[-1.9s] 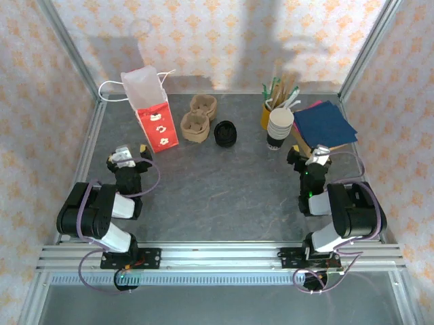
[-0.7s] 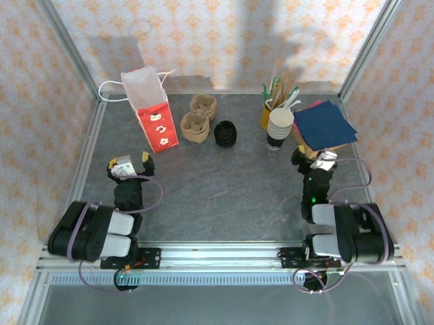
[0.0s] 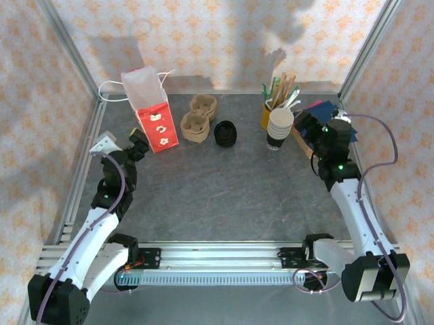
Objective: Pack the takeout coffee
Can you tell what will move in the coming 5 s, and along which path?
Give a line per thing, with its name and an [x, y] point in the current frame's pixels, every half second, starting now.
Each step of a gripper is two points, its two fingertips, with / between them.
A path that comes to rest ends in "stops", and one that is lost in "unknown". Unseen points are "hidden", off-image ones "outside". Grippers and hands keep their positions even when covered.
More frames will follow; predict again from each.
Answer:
black and white paper cup: [280, 121] [280, 121] [280, 121] [280, 121] [280, 121] [280, 114] [282, 101] [244, 133] [216, 162] [212, 170] [213, 175]
robot's left gripper: [115, 146]/[135, 131] [150, 155]/[170, 145] [166, 150]/[187, 143] [170, 146]/[190, 139] [166, 148]/[188, 141] [166, 148]/[187, 141] [164, 145]/[186, 138] [163, 136]/[185, 128] [144, 136]/[166, 125] [144, 142]/[165, 131] [143, 142]/[165, 131]
robot's right gripper: [303, 116]/[322, 130] [288, 116]/[303, 126] [286, 114]/[297, 120] [289, 120]/[294, 122] [291, 120]/[292, 121] [294, 113]/[294, 113] [301, 98]/[301, 98] [259, 124]/[259, 124] [227, 155]/[227, 155] [223, 164]/[223, 164] [224, 168]/[225, 168]

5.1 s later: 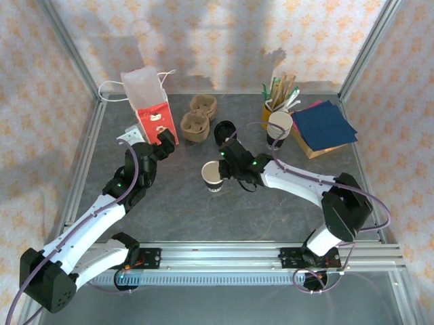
robot's left gripper: [143, 142]/[165, 131] [142, 143]/[165, 132] [142, 143]/[165, 133] [142, 143]/[165, 134] [143, 144]/[166, 134] [143, 144]/[166, 134] [143, 146]/[166, 136] [143, 146]/[166, 136] [150, 148]/[173, 139] [163, 145]/[183, 138] [197, 134]/[211, 130]
robot's right gripper: [223, 168]/[226, 168] [220, 140]/[230, 140] [236, 117]/[245, 118] [229, 123]/[237, 124] [228, 130]/[236, 130] [229, 128]/[237, 128] [229, 128]/[237, 128] [229, 127]/[235, 127] [231, 129]/[238, 129] [232, 128]/[239, 128] [236, 124]/[243, 125]

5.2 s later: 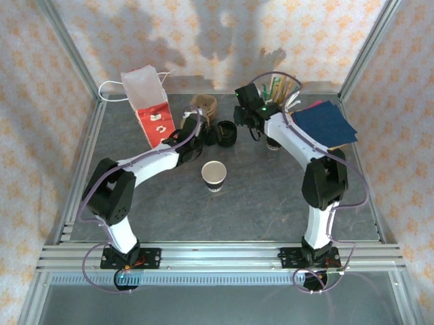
robot's left gripper: [205, 133]/[218, 130] [213, 134]/[225, 130] [211, 136]/[221, 133] [212, 134]/[219, 132] [213, 133]/[220, 131] [215, 133]/[219, 132] stops
robot's right gripper: [240, 117]/[247, 117] [248, 116]/[255, 117] [249, 116]/[256, 117] [249, 116]/[256, 117] [249, 117]/[256, 118] [249, 117]/[256, 119] [249, 119]/[256, 120] [238, 125]/[245, 126] [236, 126]/[241, 127] [235, 129]/[240, 131] [235, 129]/[238, 130]

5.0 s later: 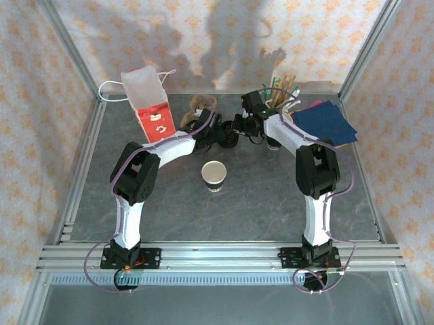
black cup lid: [229, 131] [230, 128] [232, 116] [231, 123] [225, 129] [210, 130] [199, 140] [196, 146] stops
robot's left gripper: [217, 132]/[218, 132] [214, 126]/[219, 124] [200, 109]/[213, 105] [201, 118]/[217, 116] [215, 129]/[221, 127] [206, 129]/[208, 128] [191, 143]/[193, 141] [190, 150]/[192, 149] [190, 151]/[192, 149] [192, 153]/[194, 152] [191, 155]/[200, 147]
robot's right gripper: [234, 129]/[238, 130] [236, 126]/[237, 126] [242, 116]/[243, 116] [243, 122]/[243, 122] [235, 128]/[235, 128] [237, 123]/[247, 121] [221, 158]/[227, 145] [214, 164]/[216, 151] [209, 160]/[209, 151] [208, 159]/[208, 151] [207, 154]/[207, 154]

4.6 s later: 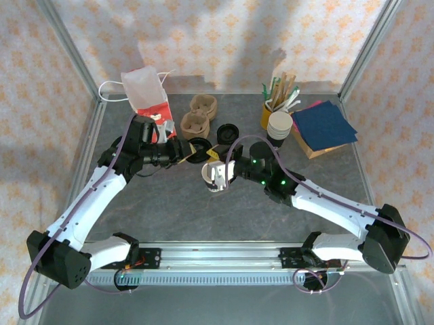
black cup lid: [199, 150] [199, 148] [199, 142] [214, 147] [221, 157] [221, 166] [220, 169] [218, 170] stops
robot's left gripper: [192, 153]/[194, 151] [187, 154]/[199, 145] [140, 135]/[158, 124] [157, 144]/[174, 137] [171, 157]/[185, 151] [174, 161]/[188, 155] stops
robot's right gripper: [208, 158]/[208, 152] [207, 153]/[207, 153] [211, 147]/[211, 147] [224, 137]/[224, 137] [232, 161]/[232, 161] [230, 166]/[230, 166] [229, 169]/[229, 169] [228, 170]/[229, 171] [227, 171]/[228, 172] stops

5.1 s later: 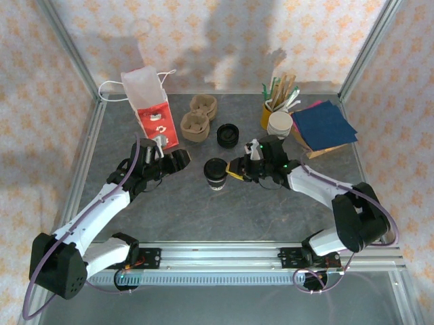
robot's left gripper: [175, 162]/[188, 156] [178, 162]/[192, 156] [193, 165]/[206, 161] [201, 164]/[212, 162] [203, 164]/[212, 162] [203, 164]/[212, 162] [202, 165]/[211, 163] stops
robot's right gripper: [227, 170]/[230, 173] [229, 164]/[236, 168] [230, 160]/[237, 165] [225, 166]/[233, 170] [224, 166]/[232, 170] stops

